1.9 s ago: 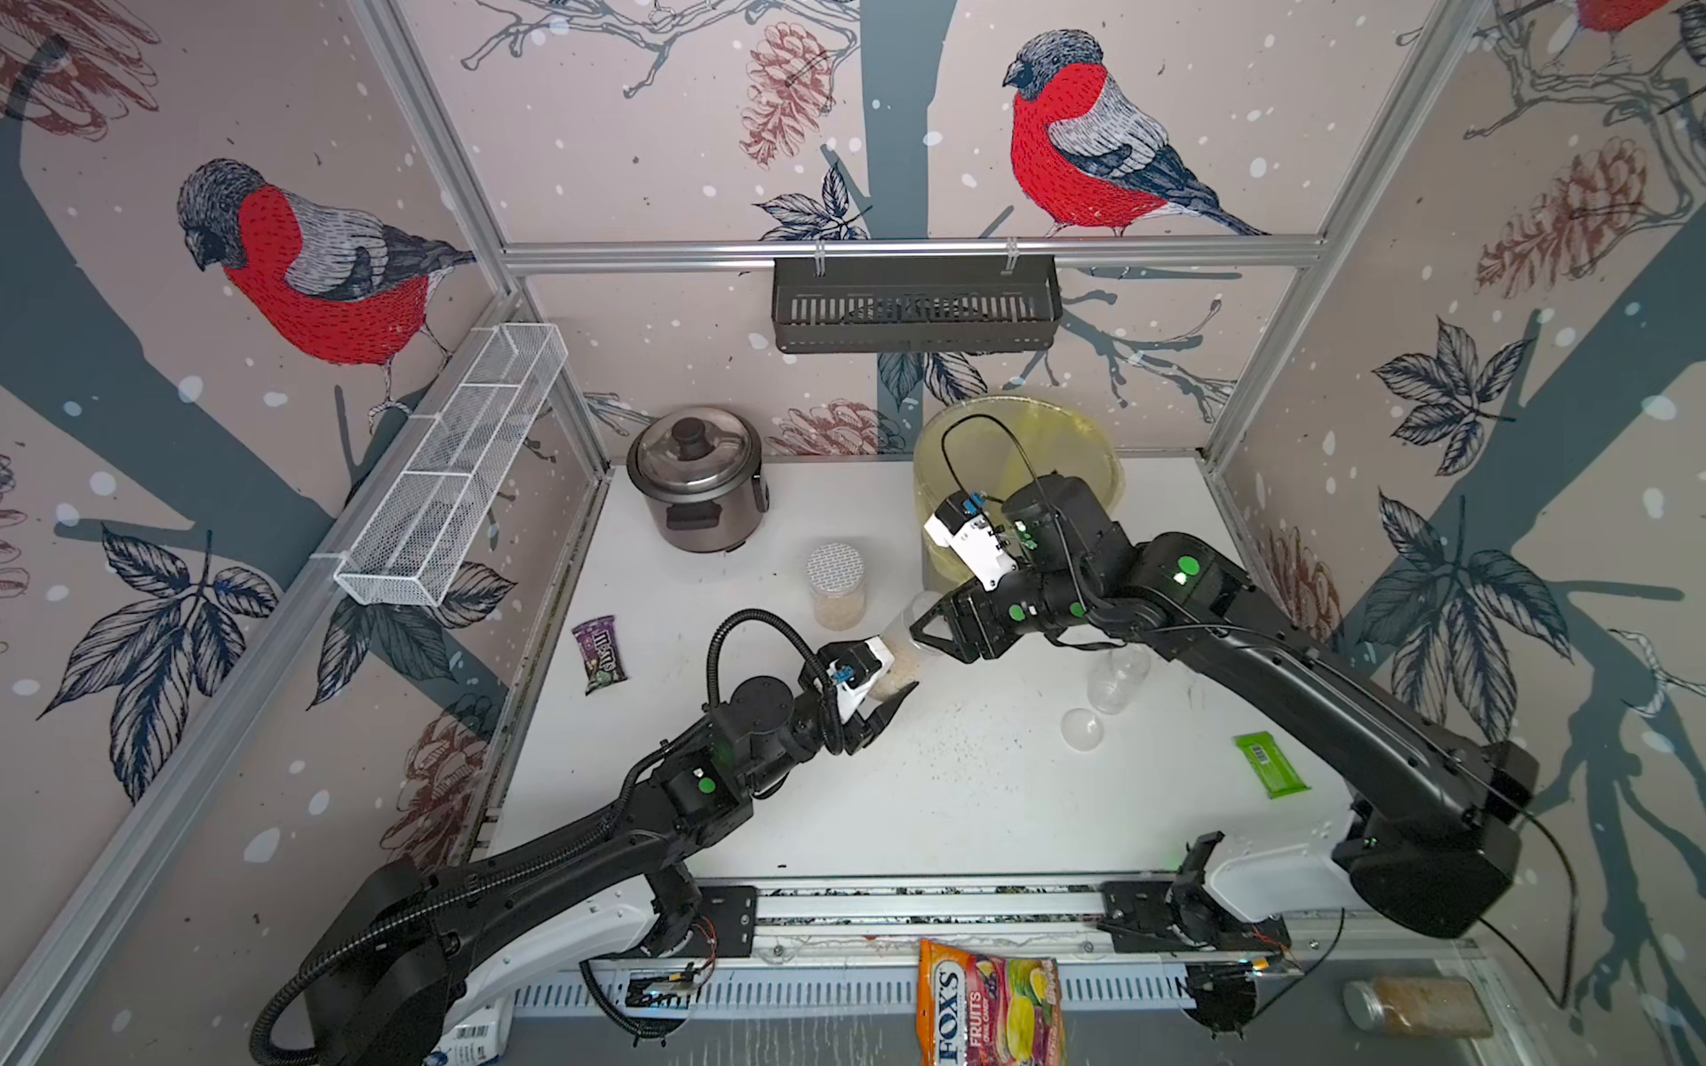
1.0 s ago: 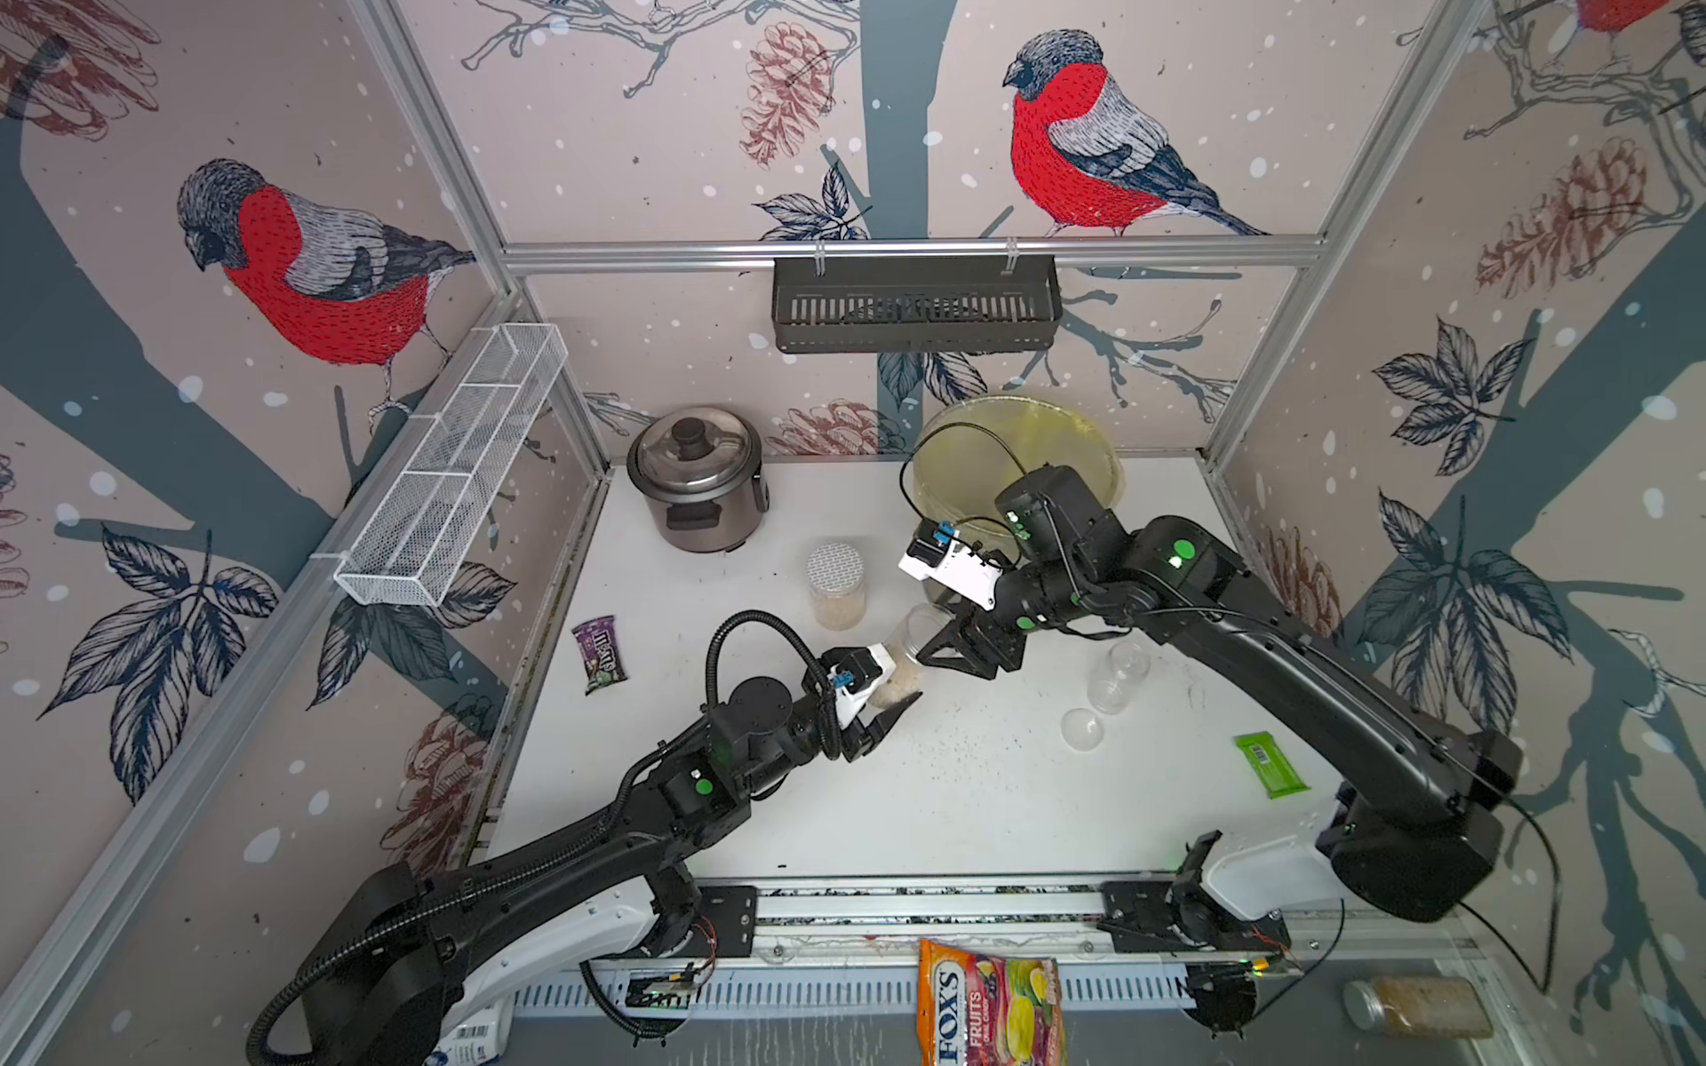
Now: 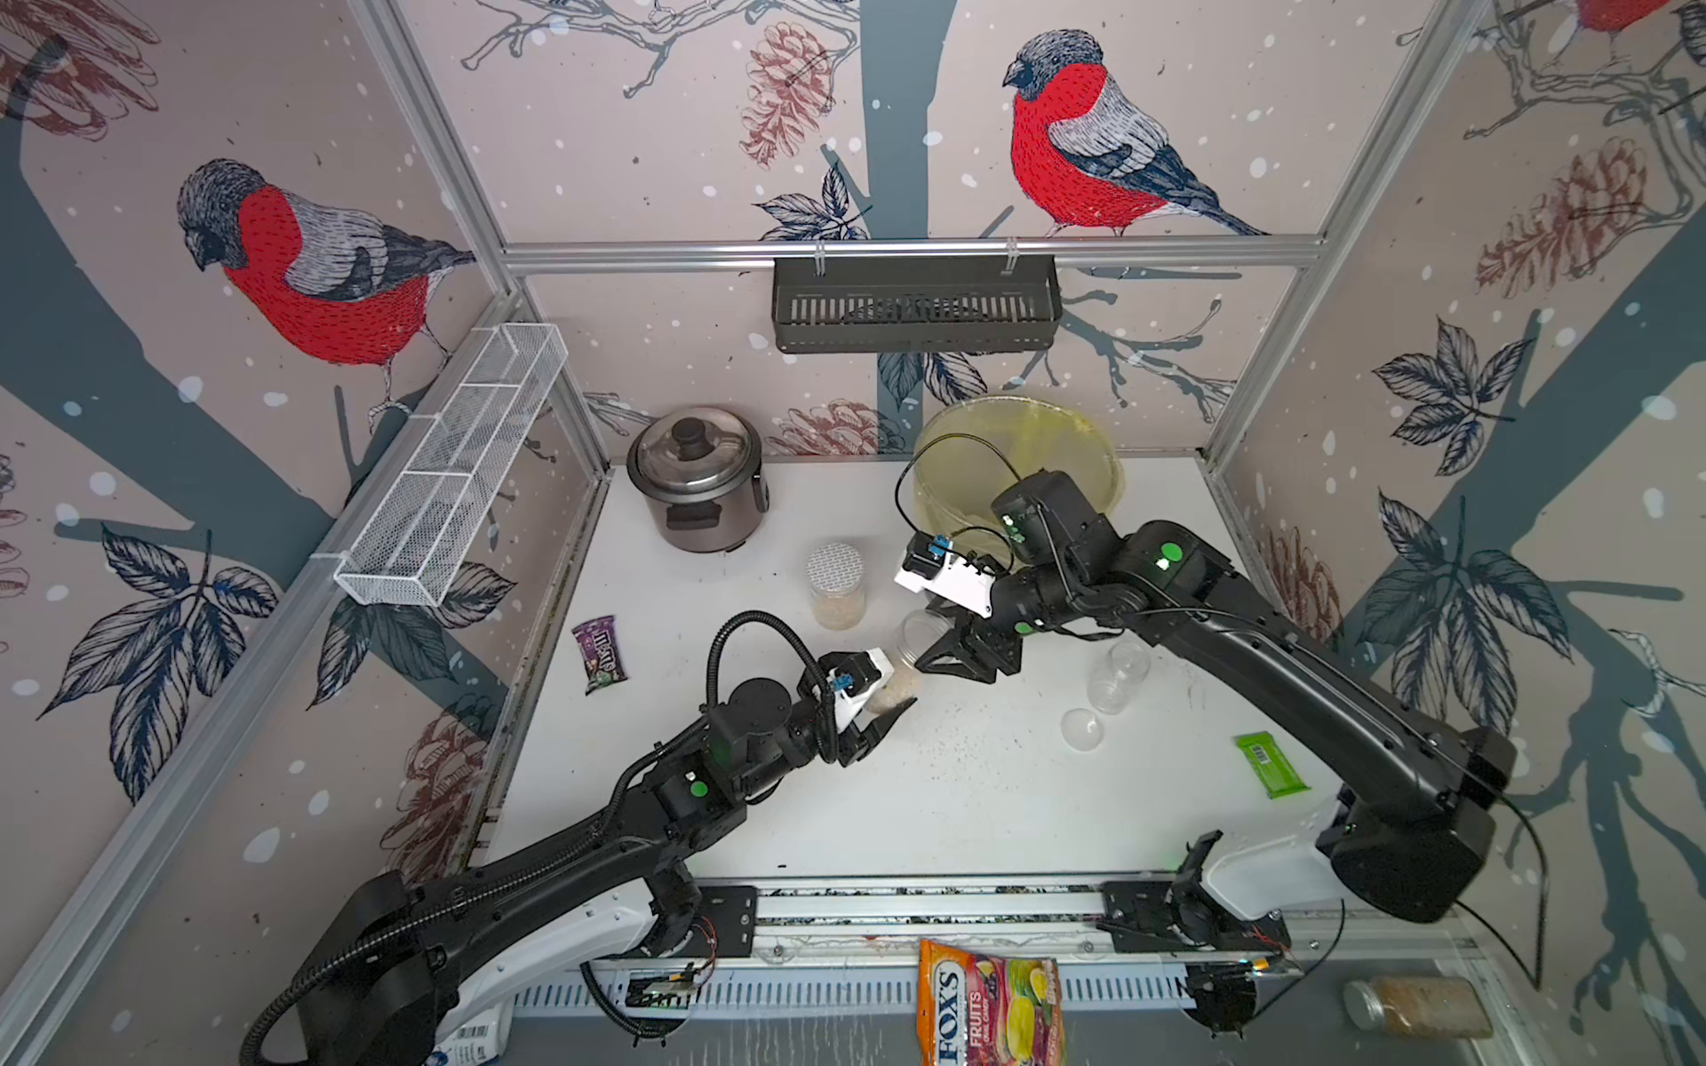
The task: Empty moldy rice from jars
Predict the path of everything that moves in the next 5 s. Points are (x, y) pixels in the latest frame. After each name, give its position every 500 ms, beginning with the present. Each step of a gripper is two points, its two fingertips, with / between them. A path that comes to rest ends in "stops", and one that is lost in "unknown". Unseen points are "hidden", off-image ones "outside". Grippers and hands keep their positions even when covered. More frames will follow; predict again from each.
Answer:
robot's left gripper: (885, 653)/(914, 697) (882, 653)/(912, 697) (885, 647)/(916, 692) (884, 645)/(914, 689) (880, 643)/(912, 686) (876, 632)/(909, 673) (873, 624)/(905, 664) (871, 623)/(903, 663) (872, 624)/(904, 663) (871, 624)/(903, 664) (883, 636)/(914, 678)
robot's right gripper: (918, 668)/(927, 619) (916, 667)/(926, 619) (912, 676)/(925, 614) (923, 657)/(951, 585) (956, 595)/(1009, 546) (928, 608)/(990, 614) (906, 601)/(970, 622) (900, 601)/(963, 616) (897, 607)/(953, 618) (906, 616)/(949, 623) (916, 626)/(956, 614)

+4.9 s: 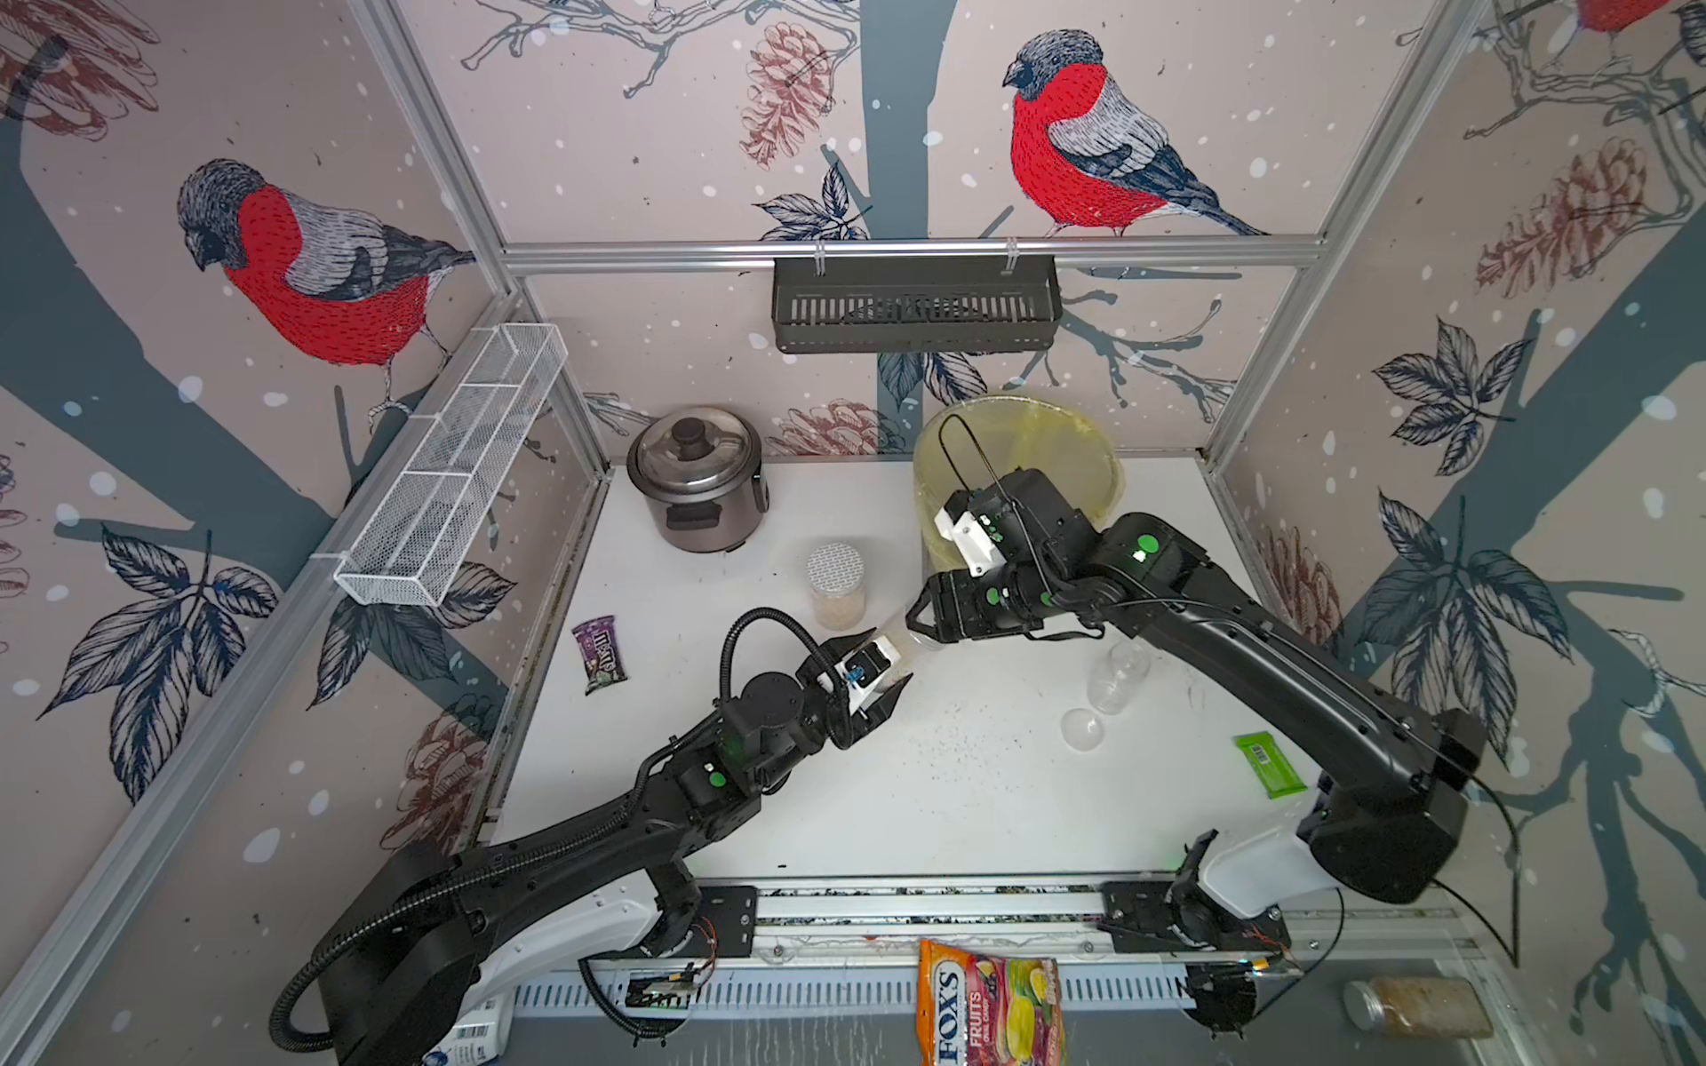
clear round jar lid: (933, 613) (941, 613) (982, 623) (1023, 632) (1020, 668) (1005, 711) hidden hidden hidden hidden (994, 736)
robot's right gripper: (912, 621)/(954, 616) (930, 624)/(960, 602) (923, 625)/(946, 594) (1001, 633)/(1038, 615) (1011, 703)/(1055, 701) (1000, 720)/(1044, 720) (984, 735)/(1027, 734) (978, 738)/(1021, 736) (974, 739)/(1021, 737) (962, 733)/(1031, 729) (976, 688)/(1041, 694)

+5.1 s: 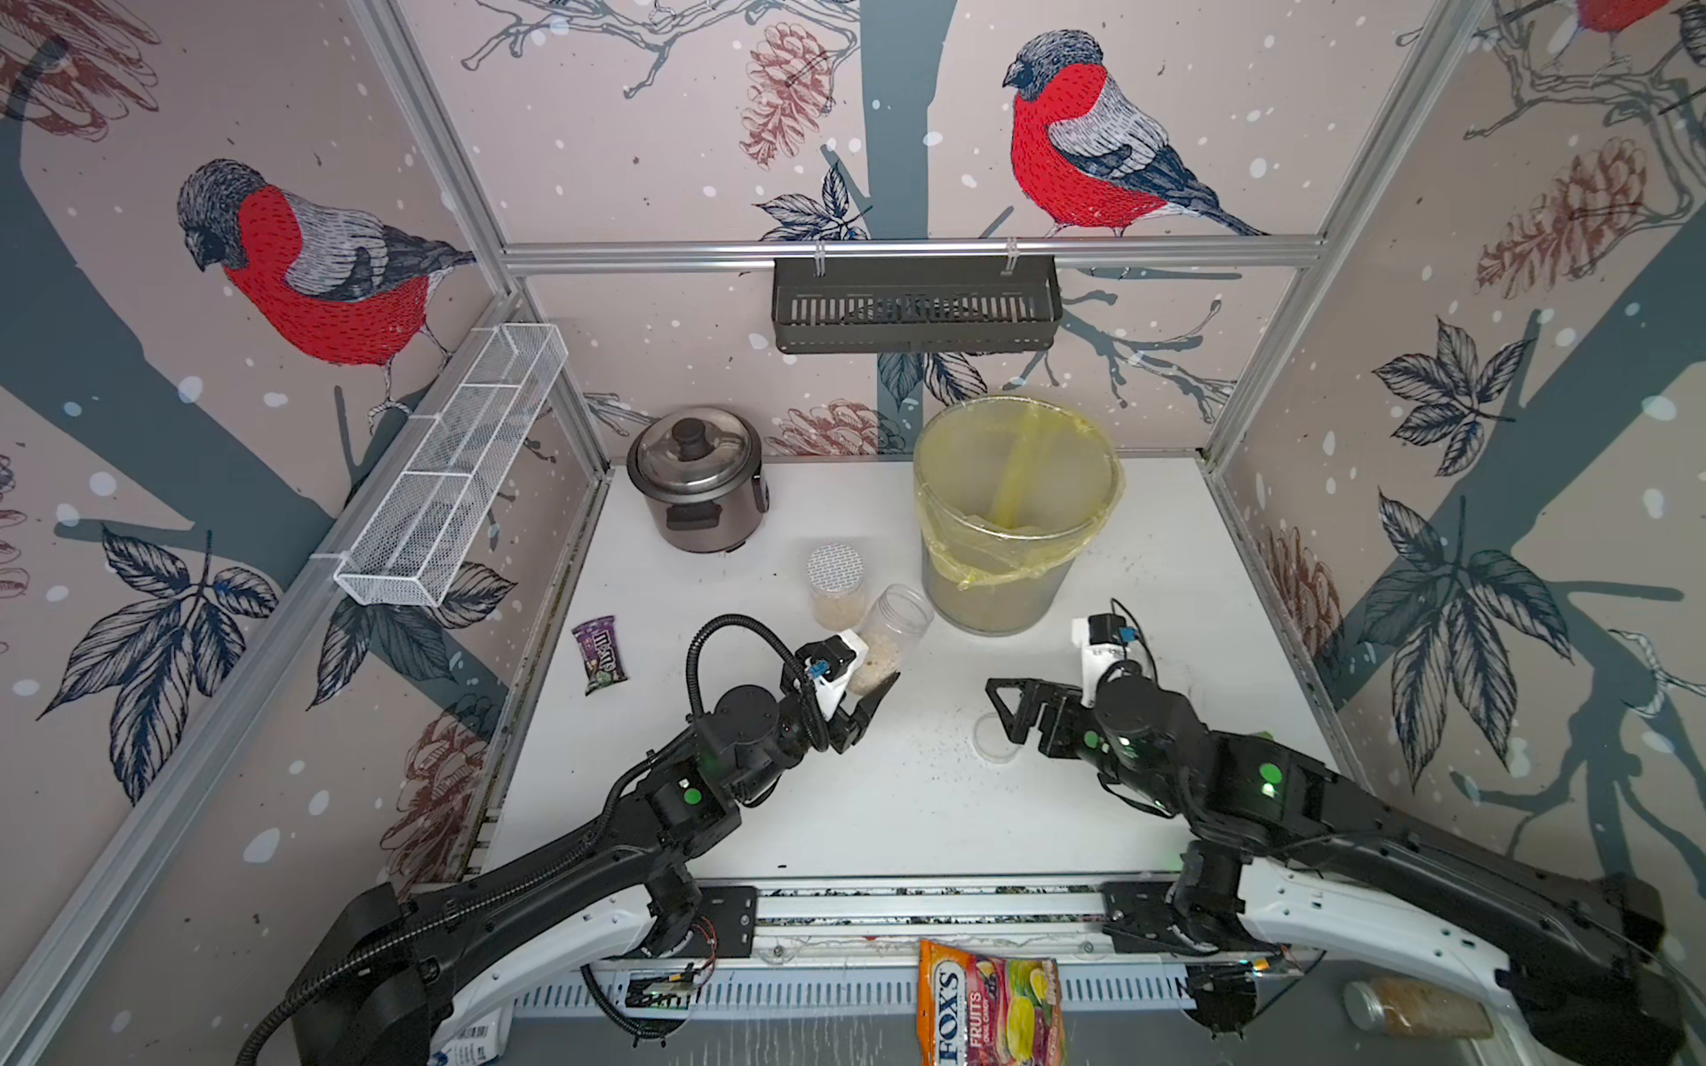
clear jar of rice: (882, 645) (900, 642) (897, 642) (898, 644) (898, 645) (904, 627) (912, 604) (920, 581) stops
robot's left gripper: (860, 636)/(897, 673) (877, 635)/(911, 674) (876, 634)/(910, 674) (878, 636)/(912, 676) (875, 639)/(910, 679) (867, 634)/(906, 678) (855, 614)/(914, 672) (872, 596)/(931, 654) (867, 574)/(929, 630) (883, 569)/(940, 625) (892, 568)/(946, 623)
robot's right gripper: (989, 684)/(1047, 692) (941, 637)/(997, 638) (891, 633)/(946, 628) (884, 619)/(926, 617) (886, 619)/(911, 618) (887, 610)/(915, 612) (913, 567)/(942, 575) (915, 543)/(944, 555) (918, 547)/(946, 559) (930, 541)/(958, 554) (932, 546)/(959, 558)

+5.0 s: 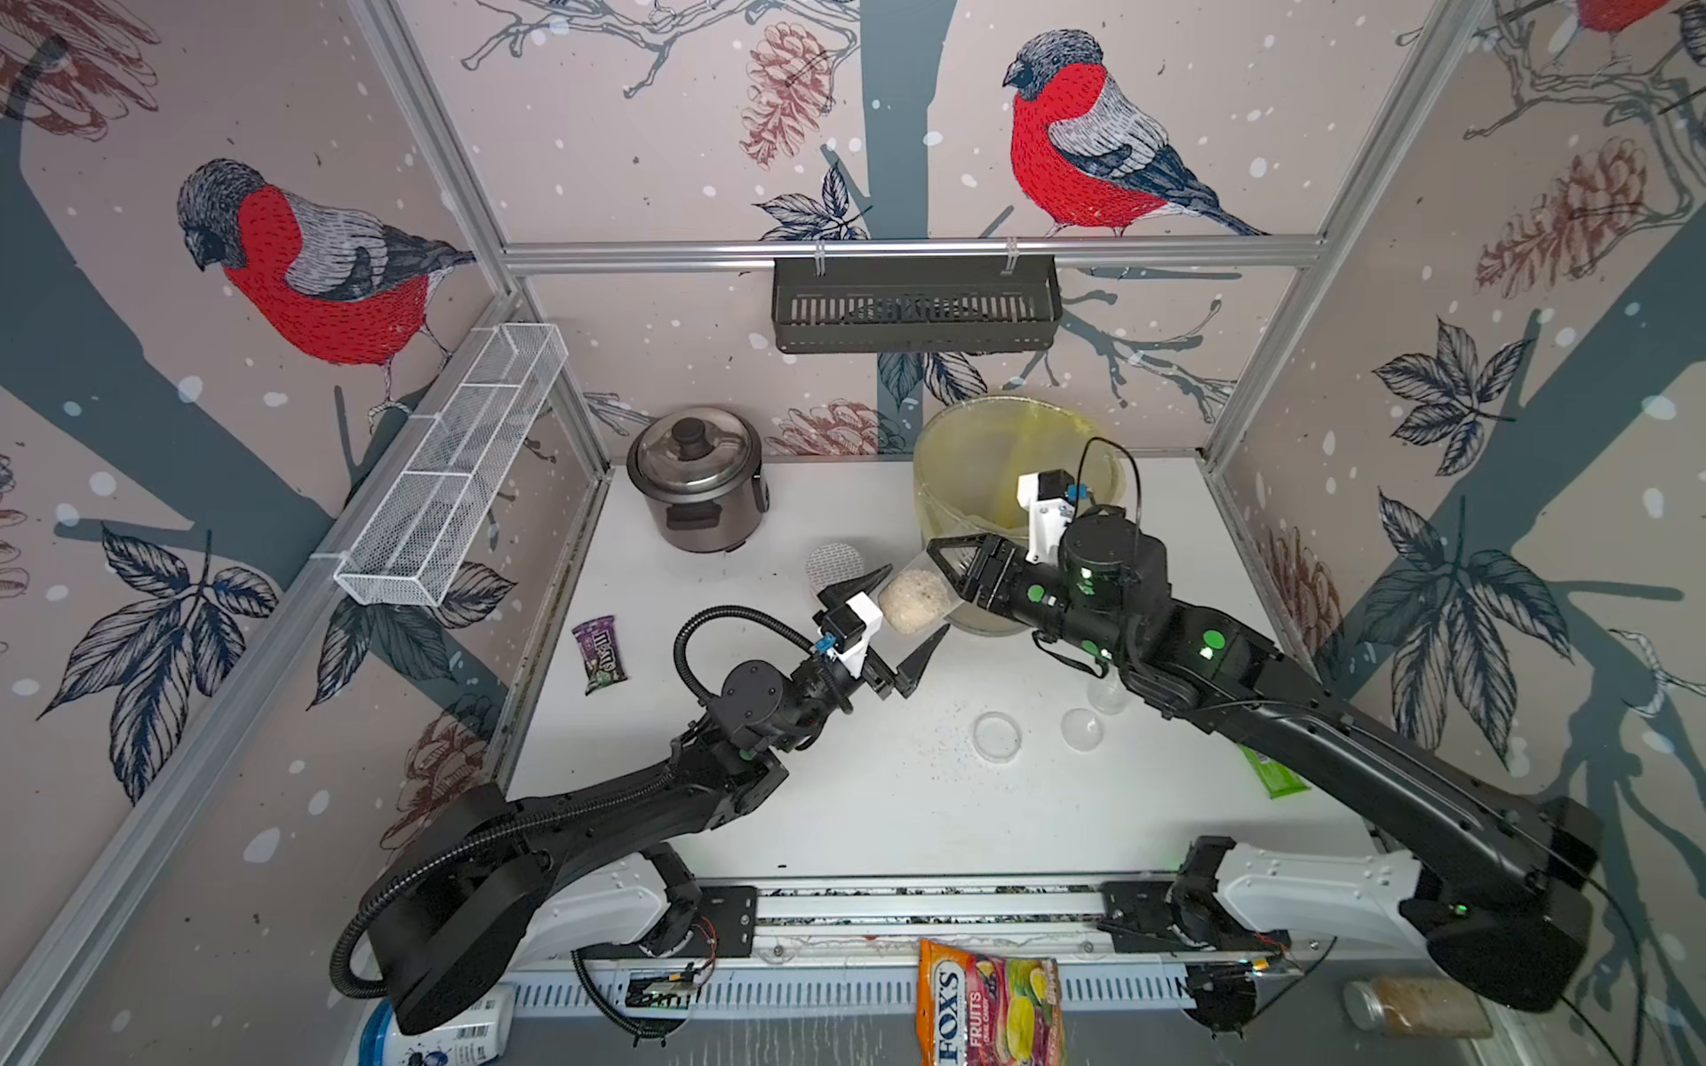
clear jar of rice: (933, 584) (936, 581) (938, 576) (936, 567) (934, 555) (959, 511) (982, 456) (1000, 439) (1011, 453) (1017, 473) (1024, 480)
robot's left gripper: (892, 568)/(946, 623) (899, 572)/(943, 618) (910, 575)/(940, 606) (912, 567)/(945, 602) (904, 554)/(938, 587) (915, 510)/(948, 544) (949, 448)/(974, 487) (958, 418)/(975, 458) (964, 430)/(970, 471) stops
robot's right gripper: (932, 546)/(959, 558) (933, 547)/(960, 559) (936, 543)/(964, 556) (939, 534)/(971, 548) (941, 517)/(987, 540) (1053, 444)/(1094, 478) (1137, 457)/(1180, 493) (1175, 482)/(1225, 516) (1177, 510)/(1227, 547) (1178, 524)/(1229, 562) (1179, 524)/(1230, 563)

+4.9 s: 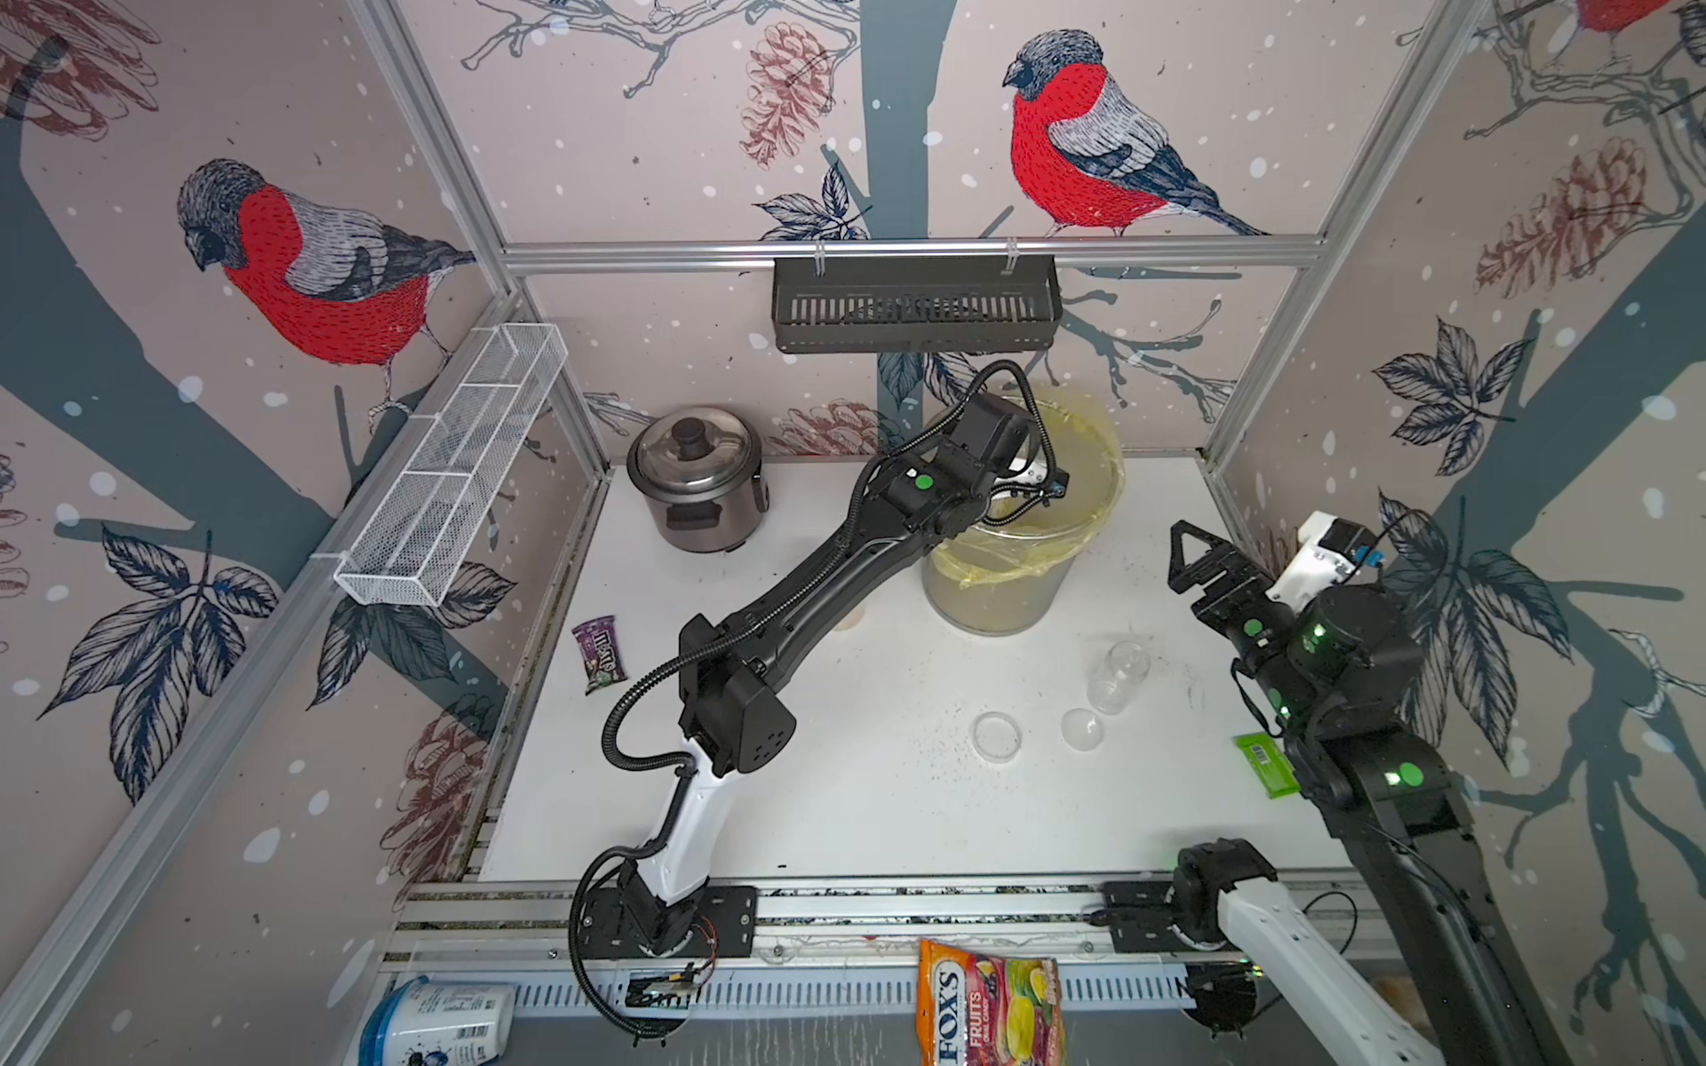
clear jar of rice: (1024, 480) hidden hidden (1029, 485) (1032, 482) (1022, 479) (993, 477) (963, 475) (972, 438) (1006, 453) (1007, 493)
robot's left gripper: (970, 427)/(962, 467) (980, 429)/(967, 469) (996, 429)/(981, 468) (996, 432)/(981, 471) (980, 412)/(968, 452) (974, 410)/(965, 451) (942, 401)/(955, 445) (922, 462)/(946, 504) (930, 432)/(955, 474) (953, 398)/(956, 443) (958, 444)/(944, 484)
robot's right gripper: (1177, 525)/(1228, 563) (1188, 521)/(1240, 561) (1188, 518)/(1239, 558) (1183, 515)/(1233, 555) (1177, 509)/(1225, 548) (1173, 507)/(1219, 545) (1148, 490)/(1198, 514) (1103, 487)/(1136, 496) (1080, 492)/(1113, 499) (1140, 477)/(1174, 501) (1153, 493)/(1190, 522)

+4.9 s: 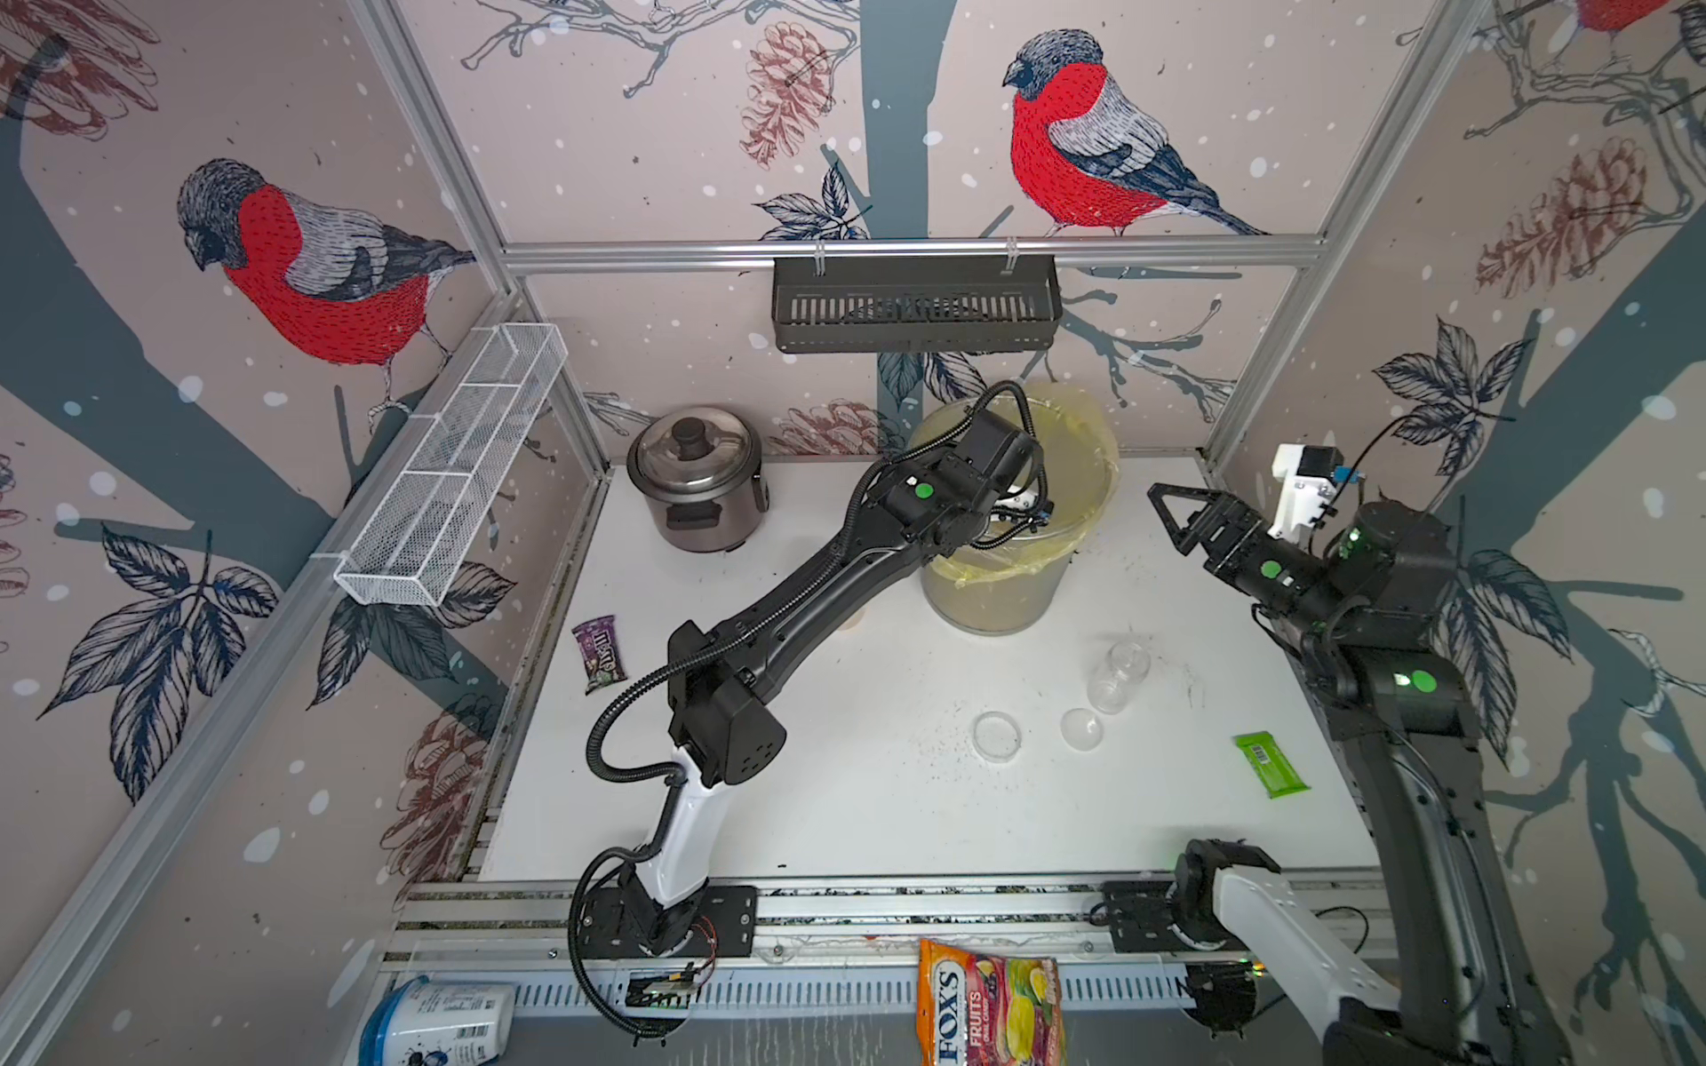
clear jar of rice: (1008, 501) (1004, 472) (1001, 444) (981, 447) (946, 488) (928, 532) (915, 571) (903, 602) (891, 624) (889, 643) (885, 666)
robot's left gripper: (952, 451)/(940, 491) (963, 442)/(947, 480) (968, 392)/(963, 437) (933, 425)/(951, 472) (905, 479)/(934, 520) (896, 517)/(928, 557) (891, 560)/(922, 600) (876, 600)/(906, 639) (876, 623)/(903, 662) (873, 631)/(901, 671) (880, 643)/(904, 686)
robot's right gripper: (1154, 489)/(1191, 516) (1152, 496)/(1188, 525) (1150, 494)/(1181, 523) (1099, 504)/(1121, 520) (1049, 507)/(1070, 520) (967, 545)/(997, 551) (945, 555)/(983, 560) (970, 562)/(1019, 553) (922, 605)/(960, 586) (913, 626)/(936, 612) (908, 641)/(911, 639)

